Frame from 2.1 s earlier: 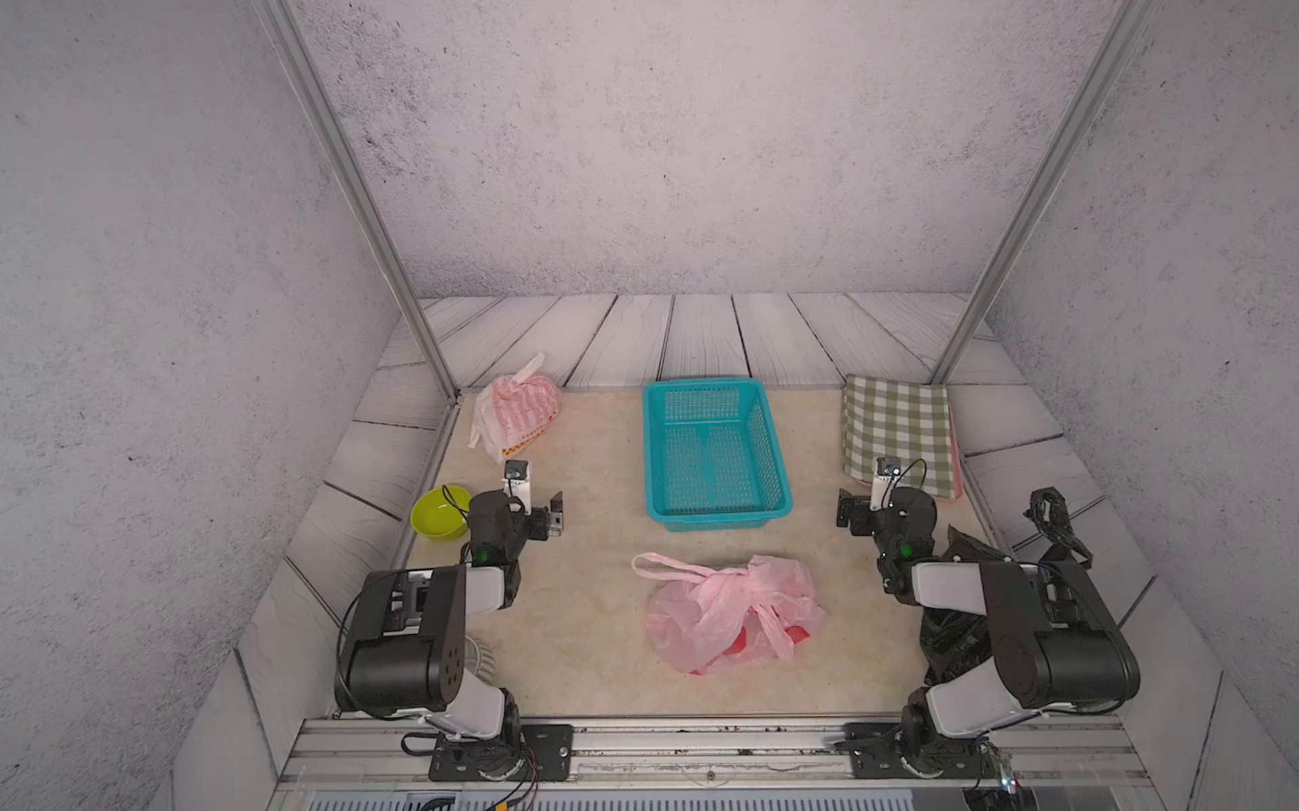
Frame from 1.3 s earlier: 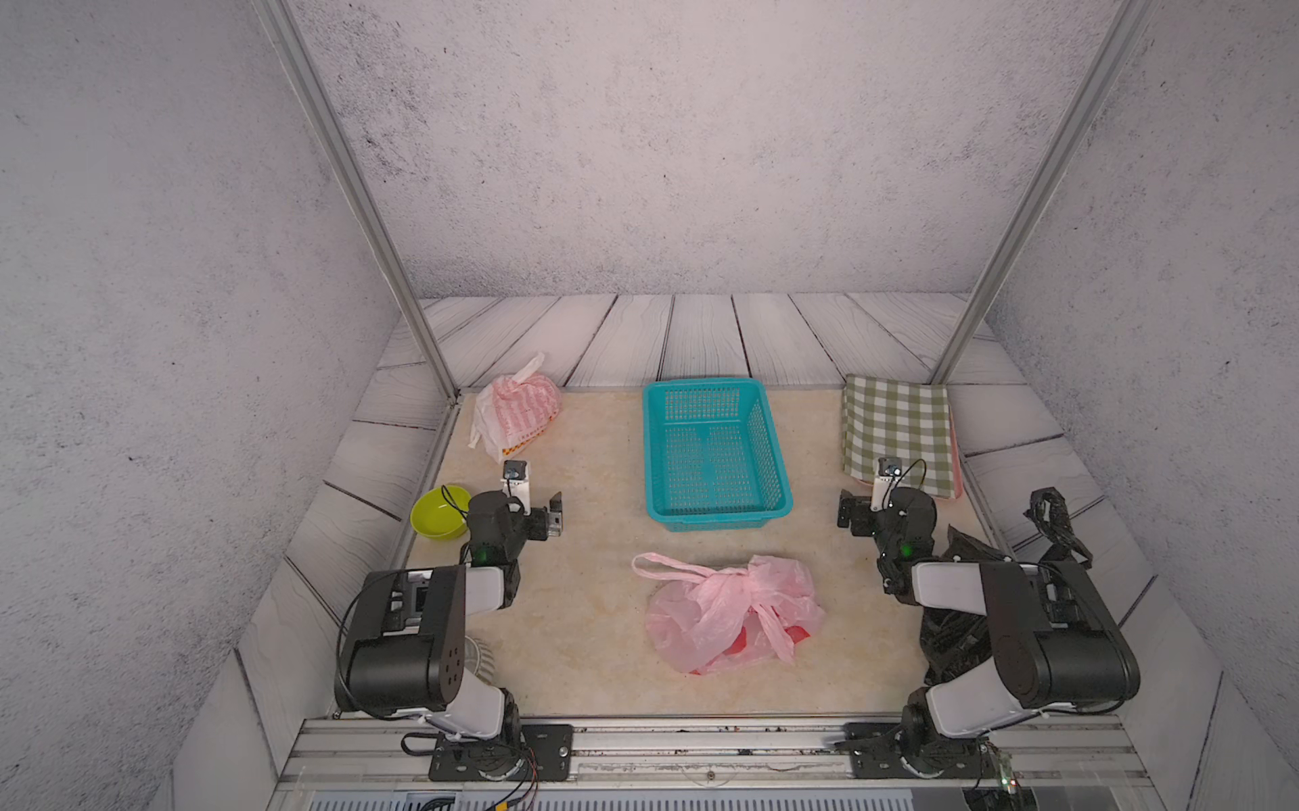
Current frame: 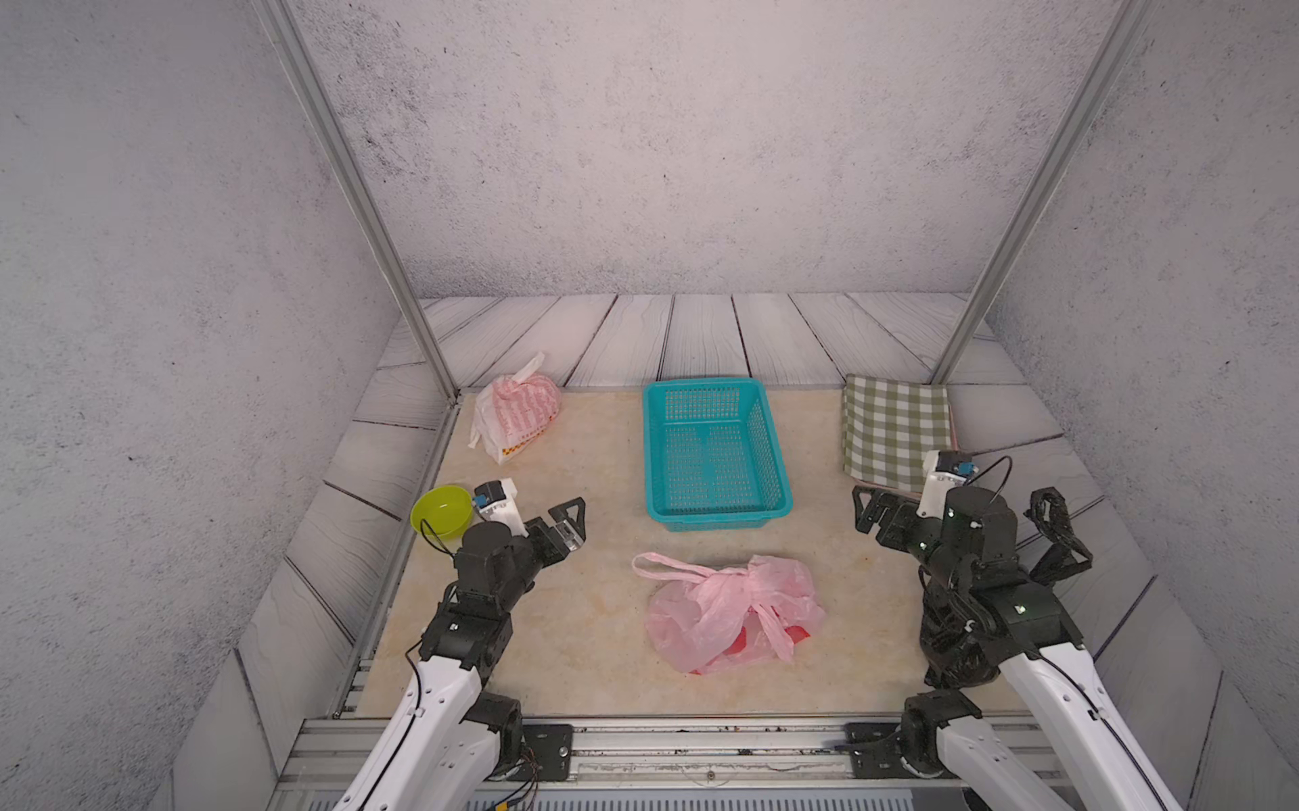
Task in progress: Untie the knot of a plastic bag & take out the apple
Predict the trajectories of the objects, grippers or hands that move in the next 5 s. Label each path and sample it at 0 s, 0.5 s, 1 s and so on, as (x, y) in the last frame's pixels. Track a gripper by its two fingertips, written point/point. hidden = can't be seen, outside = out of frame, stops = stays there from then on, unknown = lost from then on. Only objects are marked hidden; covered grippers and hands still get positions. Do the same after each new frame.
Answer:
pink plastic bag: (731, 612) (731, 612) (731, 612) (731, 612) (728, 612) (727, 613) (725, 614) (712, 603) (670, 572) (658, 569) (679, 571)
robot's left gripper: (542, 519)/(582, 500) (587, 527)/(616, 521) (656, 566)/(699, 593) (694, 566)/(738, 599) (697, 570)/(741, 602) (711, 579)/(737, 599) (721, 596)/(722, 597) (707, 579)/(708, 580) (662, 530)/(663, 531) (657, 533)/(659, 534) (709, 522)/(710, 523)
robot's right gripper: (856, 489)/(907, 506) (813, 549)/(857, 562) (777, 574)/(821, 569) (773, 576)/(814, 566) (759, 585)/(797, 575) (751, 587)/(780, 579) (755, 585)/(769, 581) (775, 568)/(775, 568) (801, 516)/(802, 515) (821, 503)/(822, 503) (760, 521)/(794, 506)

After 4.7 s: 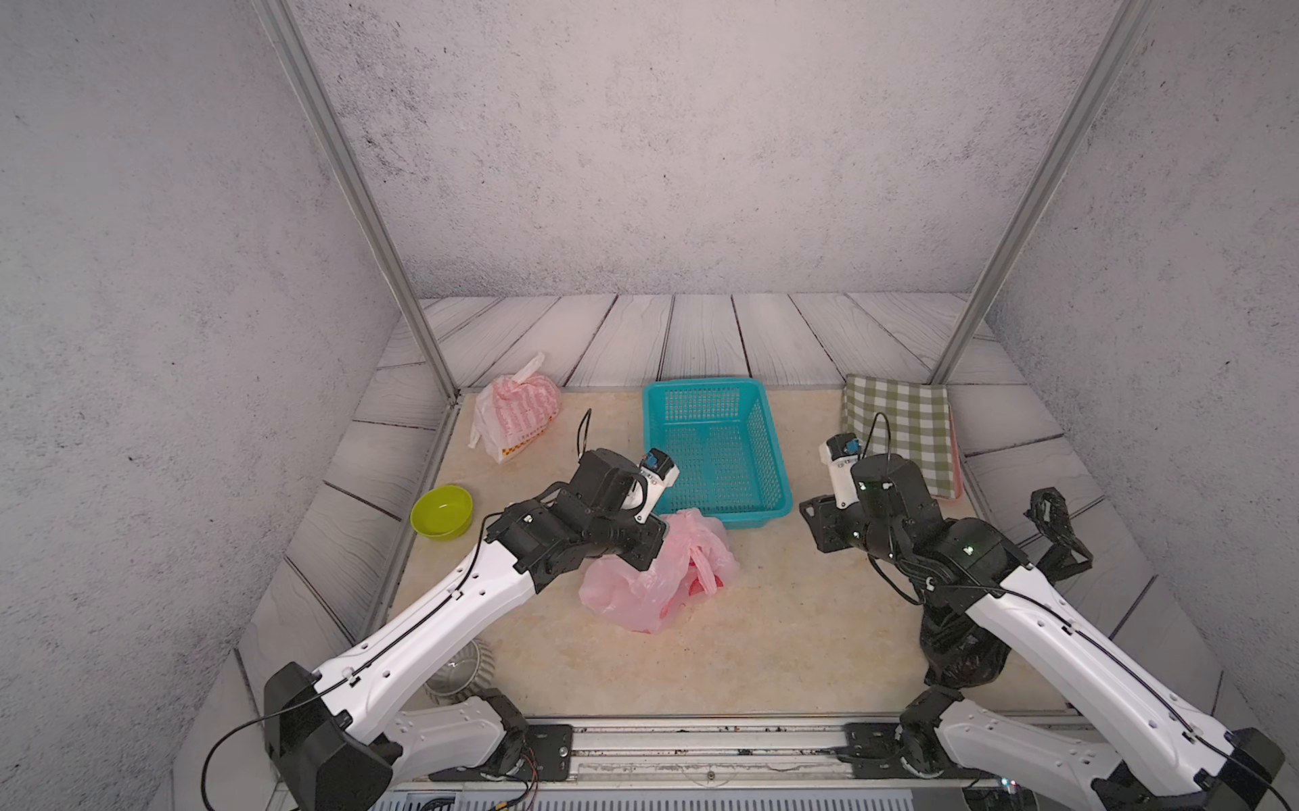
pink plastic bag: (658, 568) (693, 573) (713, 584) (710, 595) (708, 594) (708, 594) (713, 592) (719, 585) (714, 566) (721, 543) (718, 542)
robot's left gripper: (666, 530)/(668, 531) (729, 514)/(730, 515) (716, 568)/(717, 568) (707, 563)/(708, 564) (706, 562)/(707, 563) (708, 561)/(709, 561) (699, 559)/(700, 560) (668, 553)/(669, 553) (625, 536)/(626, 537) (605, 529)/(606, 530) (606, 496)/(651, 510)
robot's right gripper: (799, 508)/(819, 504) (758, 528)/(792, 512) (761, 546)/(789, 532) (743, 560)/(763, 550) (734, 564)/(751, 558) (737, 565)/(743, 563) (758, 556)/(759, 555) (787, 545)/(788, 545) (811, 534)/(812, 534) (845, 526)/(846, 526) (814, 507)/(851, 510)

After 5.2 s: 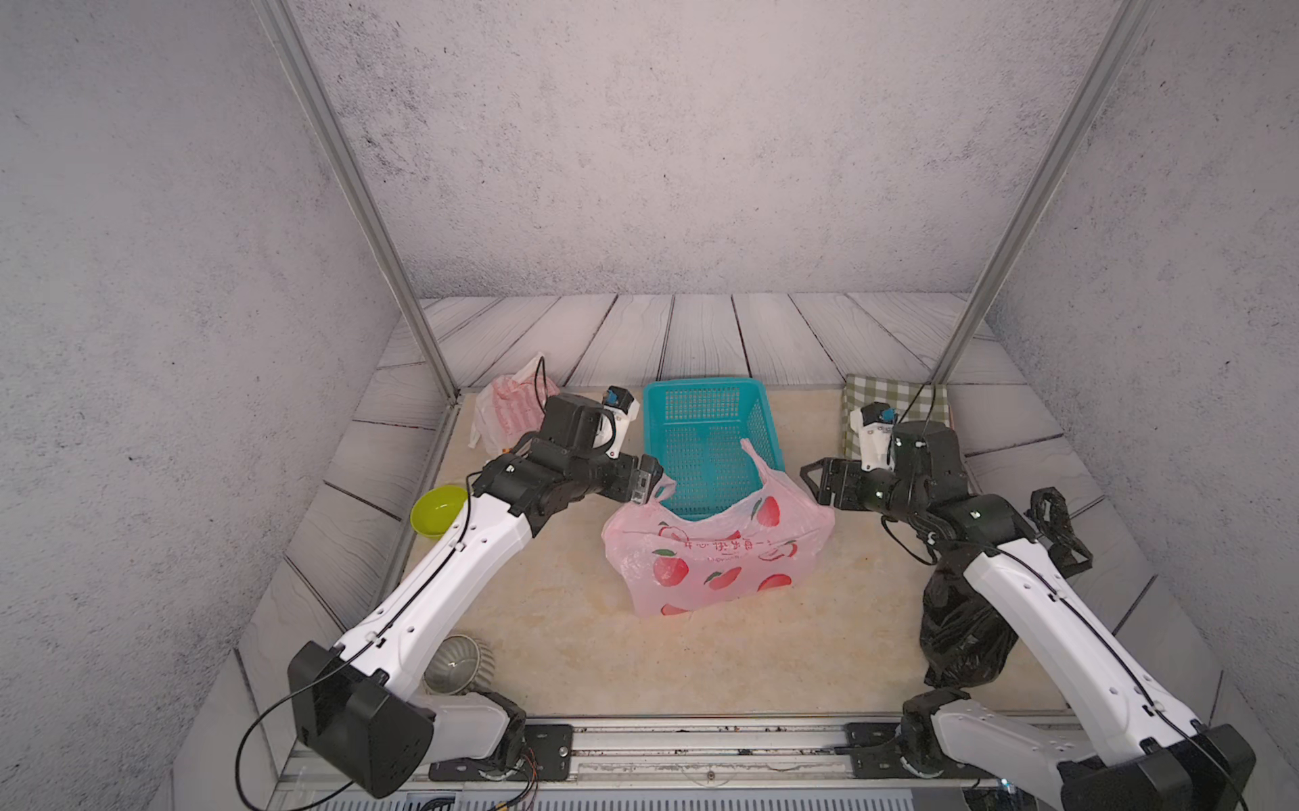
pink plastic bag: (717, 541) (713, 535) (714, 546) (710, 512) (719, 574) (729, 624) (731, 631) (730, 630) (724, 618) (704, 581) (654, 556)
red apple: hidden hidden hidden hidden hidden (735, 580) (735, 580) hidden hidden (723, 572) (666, 556)
robot's left gripper: (615, 457)/(660, 472) (618, 454)/(660, 466) (618, 499)/(652, 506) (655, 461)/(656, 461) (647, 586)/(660, 592) (620, 546)/(652, 568) (708, 577)/(730, 606) (722, 625)/(739, 660) (727, 609)/(728, 611) (694, 508)/(695, 510) (685, 453)/(686, 455)
robot's right gripper: (801, 472)/(839, 475) (740, 437)/(777, 433) (733, 476)/(758, 470) (753, 426)/(753, 426) (796, 551)/(800, 550) (825, 574)/(855, 565) (854, 557)/(891, 547) (852, 571)/(889, 559) (846, 574)/(880, 562) (854, 561)/(886, 545) (854, 568)/(884, 548)

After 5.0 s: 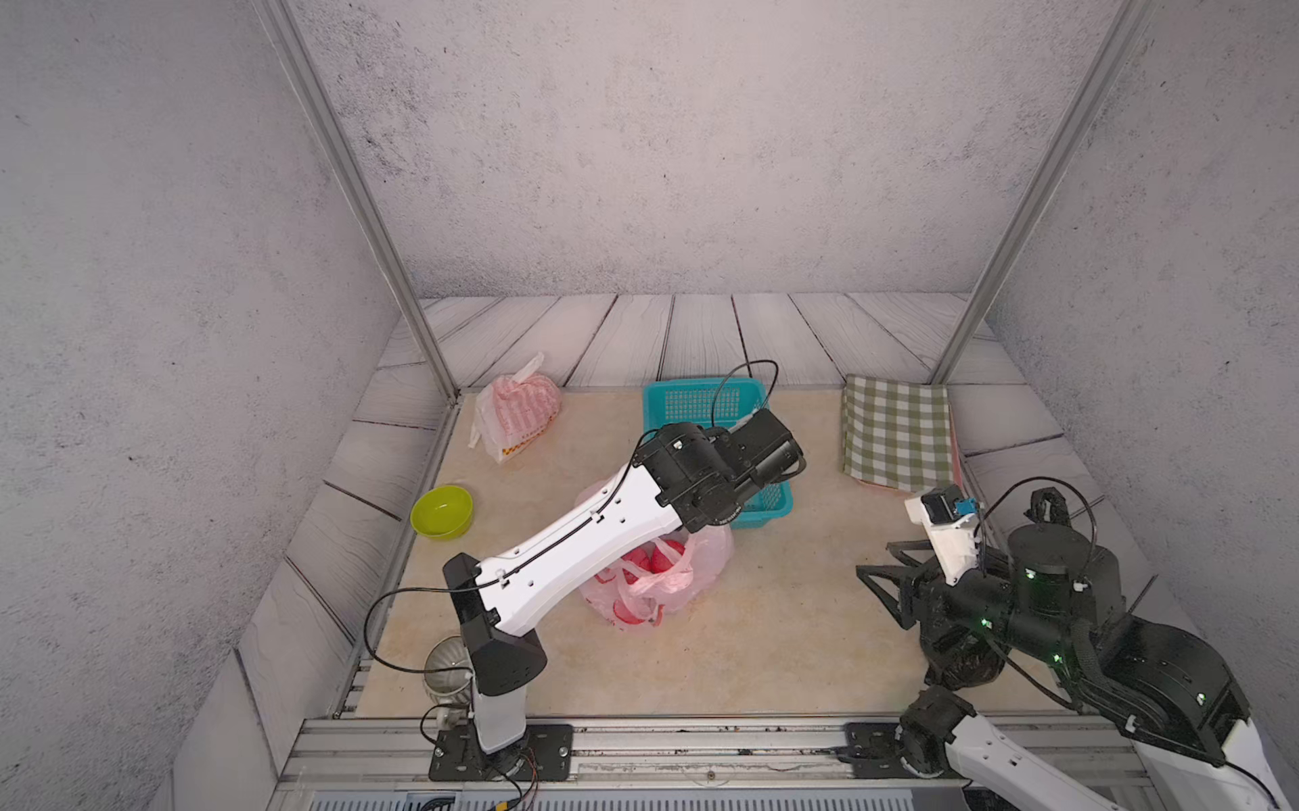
pink plastic bag: (654, 556) (640, 591) (639, 605) (637, 606) (637, 604) (637, 602) (639, 586) (645, 547) (627, 514) (625, 516) (650, 550)
teal plastic basket: (714, 452) (714, 452) (714, 452) (720, 450) (735, 444) (790, 430) stops
red apple: (666, 556) (627, 588) (615, 598) (611, 600) (611, 598) (611, 596) (660, 566) (671, 543) (650, 518) (641, 501) hidden
robot's left gripper: (685, 453)/(686, 455) (645, 535)/(646, 536) (634, 537)/(636, 539) (634, 551)/(635, 552) (634, 549)/(635, 550) (635, 550)/(636, 551) (666, 517)/(667, 518) (634, 454)/(636, 455) (621, 384)/(622, 385) (656, 557)/(657, 558) (683, 521)/(684, 522)
robot's right gripper: (854, 568)/(884, 548) (772, 491)/(818, 481) (761, 432)/(798, 427) (764, 446)/(779, 444) (787, 437)/(793, 437) (845, 429)/(852, 430) (830, 408)/(866, 411) (810, 389)/(852, 390) (777, 479)/(814, 467) (796, 542)/(831, 528) (737, 591)/(757, 575)

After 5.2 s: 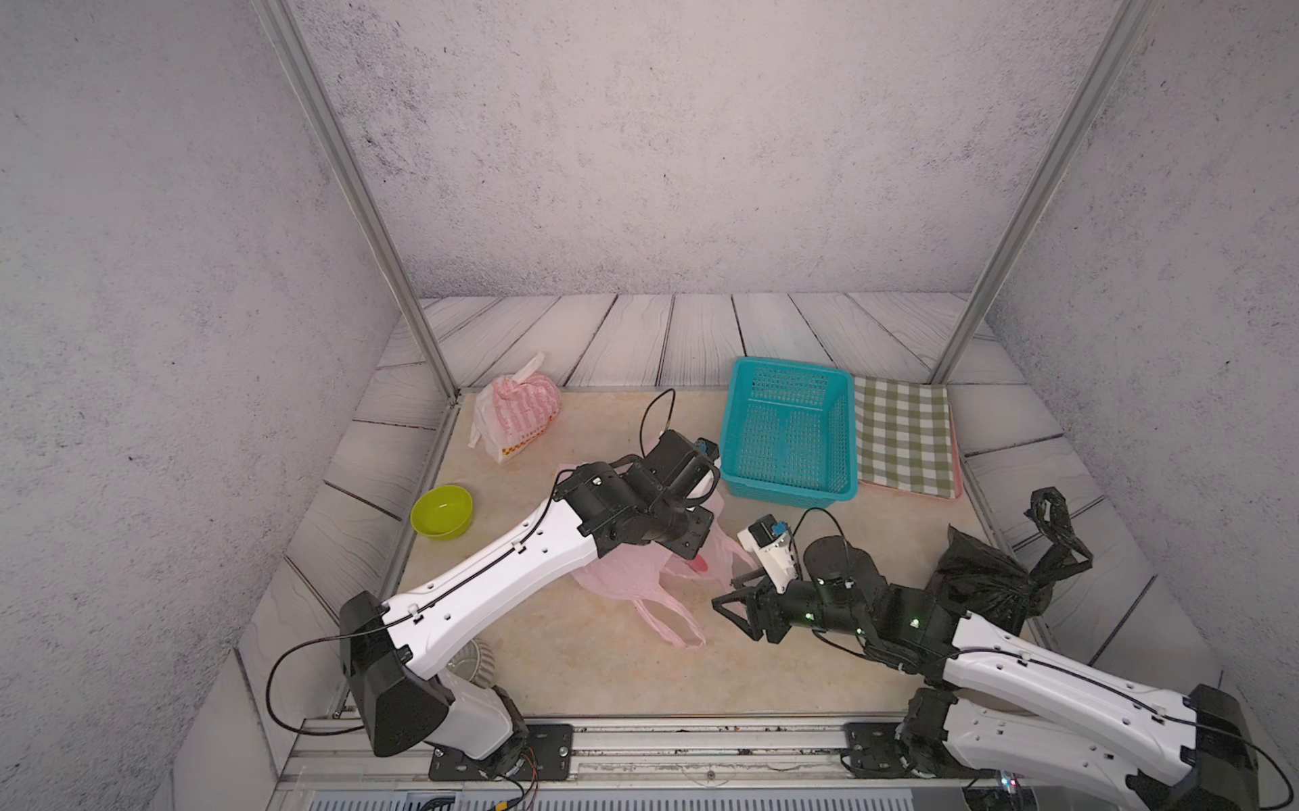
pink plastic bag: (660, 564) (646, 554) (637, 544) (632, 539) (623, 537) (623, 537) (623, 537) (624, 534) (629, 532) (635, 537) (639, 541)
red apple: hidden hidden hidden hidden hidden hidden (639, 549) (667, 557) (755, 481) hidden hidden
robot's left gripper: (695, 526)/(696, 527) (669, 536)/(671, 536) (665, 507)/(666, 507) (663, 518)/(664, 519) (642, 534)/(643, 535) (629, 538)/(630, 539) (624, 538)/(626, 538) (628, 529)/(629, 530) (647, 515)/(649, 515) (643, 507)/(675, 521) (653, 506)/(697, 531)
robot's right gripper: (714, 601)/(734, 583) (684, 575)/(695, 567) (655, 560)/(656, 560) (617, 540)/(630, 531) (600, 525)/(634, 506) (585, 539)/(620, 516) (604, 546)/(626, 531) (645, 588)/(665, 569) (716, 508)/(745, 490) (783, 411)/(814, 414) (790, 425)/(817, 430)

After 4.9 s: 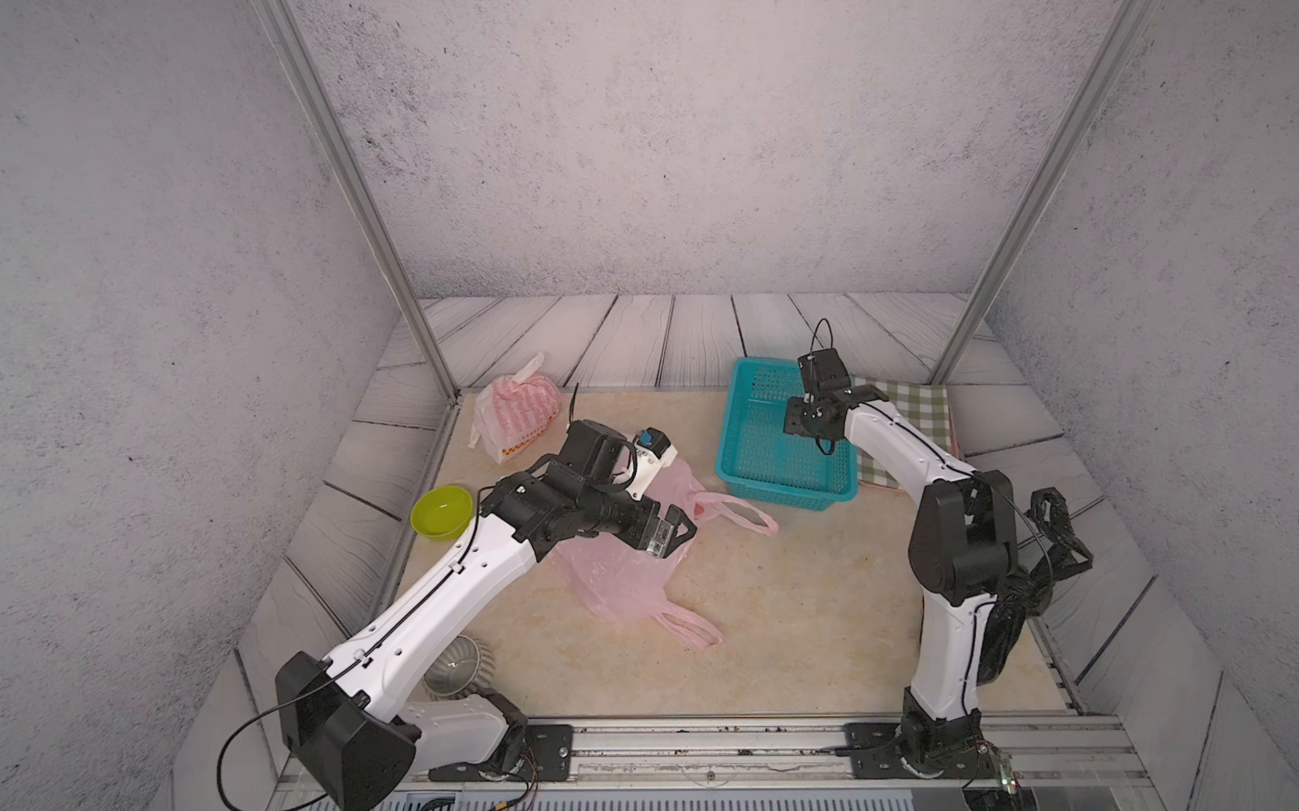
robot's left gripper: (651, 506)/(694, 530) (671, 516)/(713, 544) (655, 493)/(702, 518) (687, 496)/(726, 525) (659, 524)/(689, 550) (671, 523)/(672, 524) (661, 526)/(662, 528) (659, 516)/(660, 518) (660, 521)/(662, 522) (659, 520)/(660, 521) (652, 534)/(653, 535)
robot's right gripper: (788, 419)/(815, 423) (783, 459)/(819, 464) (809, 444)/(856, 453) (813, 457)/(859, 465) (813, 465)/(859, 473) (777, 502)/(814, 496) (717, 575)/(744, 549) (679, 574)/(695, 556) (651, 543)/(658, 537) (622, 555)/(652, 526) (602, 534)/(638, 502)

